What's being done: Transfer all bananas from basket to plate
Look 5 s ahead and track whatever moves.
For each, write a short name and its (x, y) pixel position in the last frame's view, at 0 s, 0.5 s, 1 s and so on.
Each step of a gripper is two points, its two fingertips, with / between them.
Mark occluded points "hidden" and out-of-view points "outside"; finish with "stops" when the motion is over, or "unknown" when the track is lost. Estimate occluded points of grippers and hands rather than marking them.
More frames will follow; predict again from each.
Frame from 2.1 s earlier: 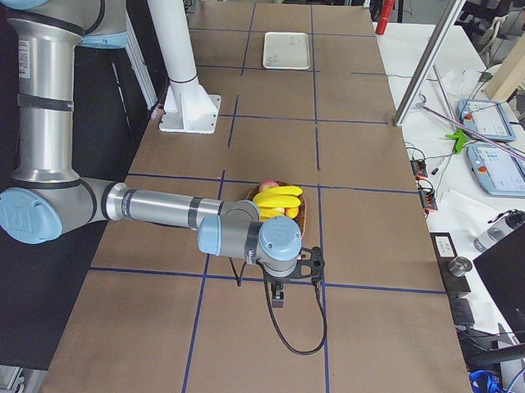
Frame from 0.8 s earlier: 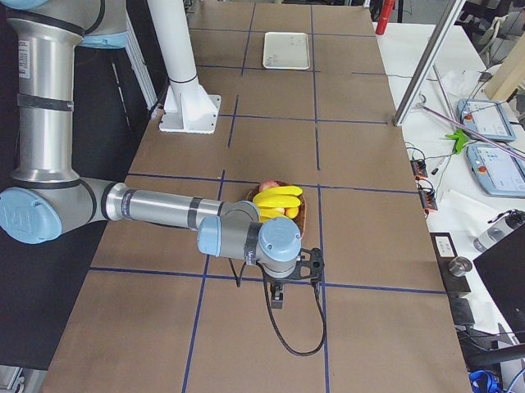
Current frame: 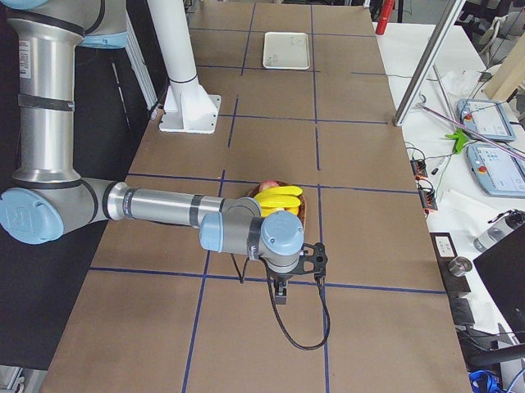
robot's right gripper: (283, 263)/(282, 294) (295, 246)/(297, 276) (297, 215)/(301, 243) (281, 204)/(287, 228) (270, 207)/(277, 226) (264, 211)/(271, 230) (261, 216)/(268, 234) (261, 218)/(267, 237) (259, 219)/(266, 237) (259, 221)/(265, 239) (260, 225)/(265, 239)

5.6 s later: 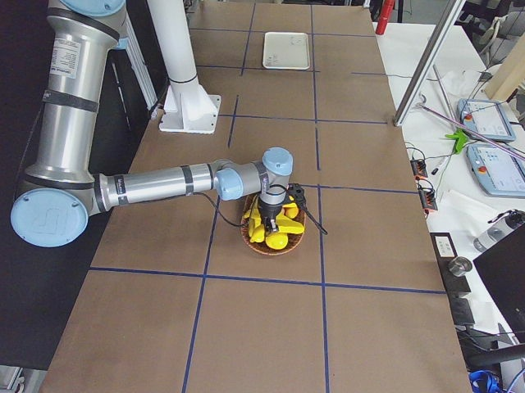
yellow banana: (279, 227) (302, 207) (310, 174) (307, 131) (304, 90) (291, 76) (283, 67) (281, 66) (281, 66) (281, 65) (287, 64)
robot's left gripper: outside outside outside/(297, 2) (299, 17)/(302, 17) (300, 33)/(307, 28) (294, 50)/(302, 43) (285, 63)/(294, 55) (280, 69)/(289, 62) (278, 73)/(286, 66) (281, 74)/(285, 71) (285, 73)/(288, 71)
robot's right gripper: (264, 227)/(267, 236) (279, 220)/(281, 230) (303, 161)/(304, 171) (301, 112)/(300, 121) (287, 85)/(286, 94) (272, 69)/(272, 78) (266, 64)/(266, 72) (264, 64)/(264, 72) (263, 63)/(264, 71) (263, 62)/(264, 71) (264, 57)/(264, 74)

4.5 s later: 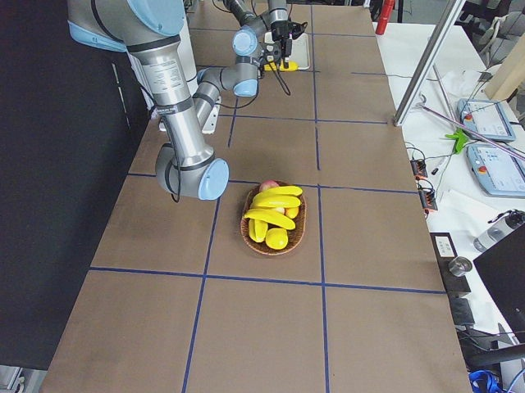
yellow banana: (281, 66) (287, 64) (293, 62) (290, 49) (288, 36) stops
robot's left gripper: (281, 74)/(285, 71) (285, 73)/(288, 71) (296, 71)/(300, 70) (299, 58)/(301, 58) (289, 41)/(290, 43) (287, 41)/(288, 43) (289, 41)/(291, 44) (291, 40)/(292, 43) (291, 37)/(294, 44) (293, 31)/(298, 38) (297, 27)/(302, 33)
robot's right gripper: (263, 62)/(264, 71) (264, 57)/(264, 74) (266, 56)/(265, 77) (275, 63)/(274, 84) (285, 87)/(285, 106) (289, 95)/(290, 114) (291, 95)/(291, 114) (291, 95)/(292, 114) (292, 96)/(292, 115) (290, 117)/(293, 136) (276, 149)/(280, 170)

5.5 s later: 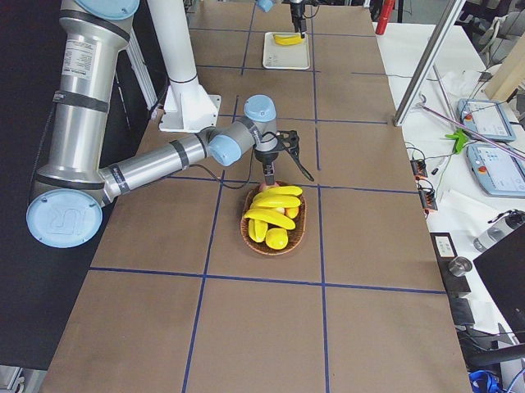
yellow banana: (277, 201) (277, 201) (277, 201) (277, 201) (277, 201) (277, 202) (277, 202) (277, 202) (282, 188) (284, 167) (280, 130)
robot's left gripper: (295, 36)/(300, 42) (293, 39)/(299, 45) (294, 40)/(299, 45) (294, 40)/(299, 45) (294, 40)/(299, 45) (294, 40)/(299, 45) (294, 39)/(299, 45) (294, 39)/(299, 45) (294, 39)/(299, 45) (294, 39)/(300, 44) (296, 48)/(304, 50)
robot's right gripper: (269, 163)/(271, 184) (268, 179)/(272, 197) (267, 188)/(271, 204) (267, 193)/(270, 206) (269, 194)/(271, 206) (269, 195)/(272, 206) (269, 198)/(271, 209) (269, 198)/(271, 207) (273, 189)/(275, 197) (280, 163)/(282, 172) (292, 111)/(292, 120)

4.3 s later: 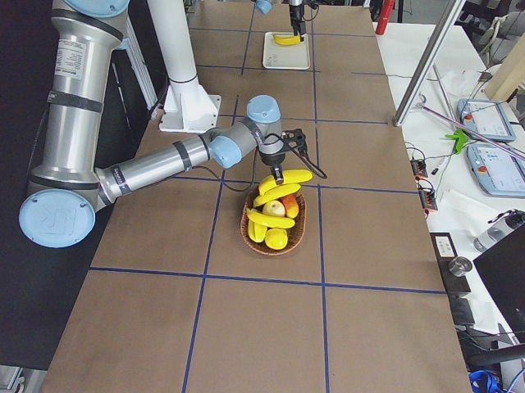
yellow banana: (285, 179) (281, 142) (278, 106) (272, 75) (271, 71) (270, 68) (269, 66) (271, 66) (273, 63) (277, 56) (281, 48)
robot's left gripper: (294, 39)/(299, 45) (296, 44)/(303, 48) (298, 51)/(307, 48) (287, 58)/(295, 53) (275, 66)/(281, 61) (270, 72)/(276, 66) (268, 75)/(273, 71) (269, 76)/(272, 74) (281, 75)/(283, 74) (295, 61)/(297, 62) (286, 49)/(288, 51)
robot's right gripper: (277, 175)/(279, 184) (291, 128)/(292, 137) (283, 85)/(282, 94) (264, 70)/(264, 79) (259, 65)/(259, 73) (258, 62)/(258, 71) (258, 62)/(258, 70) (256, 60)/(257, 73) (256, 51)/(257, 72) (263, 59)/(263, 80) (272, 78)/(270, 98)

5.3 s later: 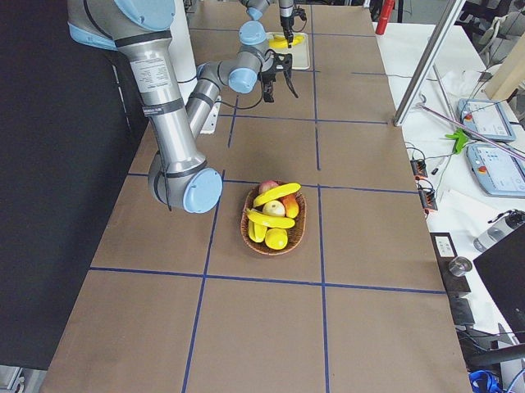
robot's left gripper: (286, 48)/(287, 51) (287, 47)/(288, 50) (289, 39)/(291, 48) (291, 33)/(294, 41) (292, 38)/(296, 47) (289, 46)/(295, 53) stops
robot's right gripper: (273, 82)/(272, 101) (275, 83)/(273, 102) (276, 87)/(275, 106) (271, 112)/(272, 131) (269, 138)/(272, 157) (266, 173)/(263, 196) (265, 198)/(258, 222) (265, 207)/(257, 230) (265, 206)/(257, 229) (263, 211)/(257, 230) (263, 213)/(260, 223)

